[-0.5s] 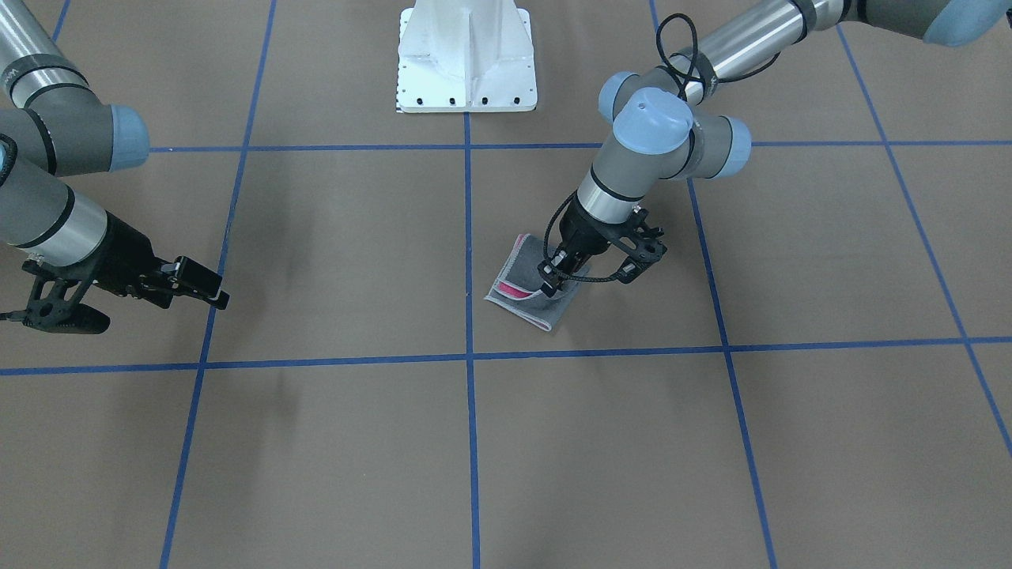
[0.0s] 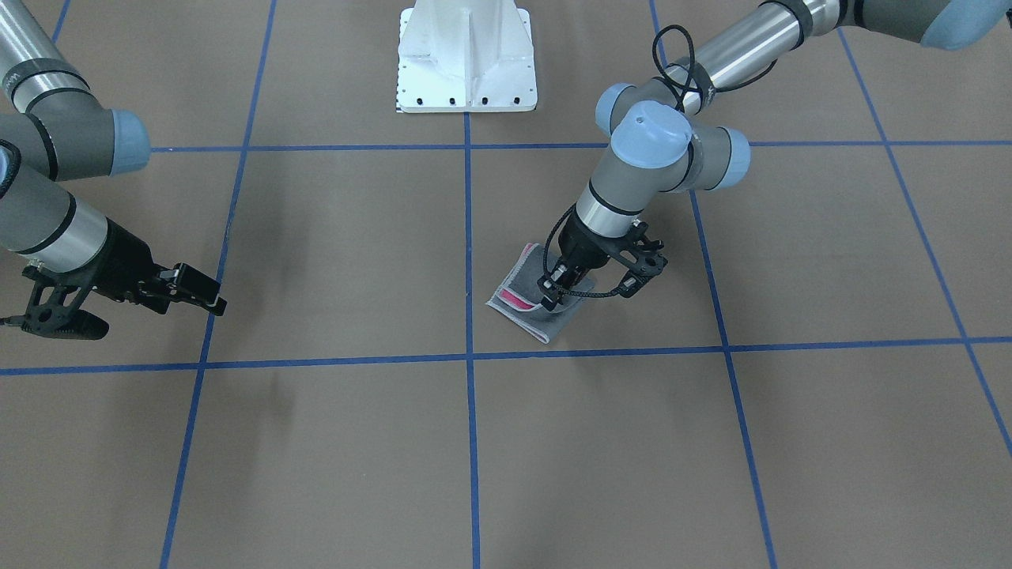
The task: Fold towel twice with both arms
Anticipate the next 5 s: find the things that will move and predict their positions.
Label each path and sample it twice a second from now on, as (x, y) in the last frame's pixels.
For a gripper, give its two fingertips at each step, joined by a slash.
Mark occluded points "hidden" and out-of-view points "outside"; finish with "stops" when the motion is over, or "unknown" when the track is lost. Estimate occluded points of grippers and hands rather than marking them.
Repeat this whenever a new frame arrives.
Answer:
robot's left gripper: (548, 307)/(547, 308) (550, 317)/(530, 335) (556, 332)/(526, 364) (561, 336)/(532, 368) (559, 335)/(530, 367) (558, 335)/(526, 366) (607, 356)/(570, 388) (775, 381)/(726, 398) (966, 384)/(901, 383) outside outside
robot's right gripper: (225, 310)/(172, 310) (224, 311)/(172, 310) (225, 312)/(173, 311) (225, 312)/(173, 311) (223, 313)/(171, 311) (225, 313)/(173, 312) (209, 329)/(155, 326) (153, 348)/(97, 344) outside outside outside

